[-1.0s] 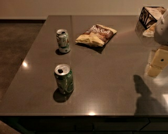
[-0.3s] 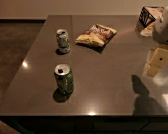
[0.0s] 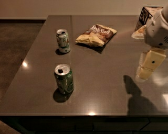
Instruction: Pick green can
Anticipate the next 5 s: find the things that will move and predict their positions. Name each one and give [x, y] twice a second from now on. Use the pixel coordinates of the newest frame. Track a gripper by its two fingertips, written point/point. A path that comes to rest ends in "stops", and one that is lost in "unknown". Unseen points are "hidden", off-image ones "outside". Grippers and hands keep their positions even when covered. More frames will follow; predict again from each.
green soda can: [64, 79] [64, 79] [64, 79] [64, 79] [64, 79] [64, 79] [64, 79] [64, 79] [65, 77] [69, 71] [76, 60]
robot gripper: [140, 80]/[132, 36] [122, 88]/[113, 44] [101, 93]/[94, 49] [85, 95]/[81, 52] [74, 96]/[73, 55] [66, 98]/[67, 57] [59, 100]/[61, 59] [59, 95]/[62, 60] [63, 85]/[65, 69] [68, 78]/[70, 62] [75, 65]/[77, 50]

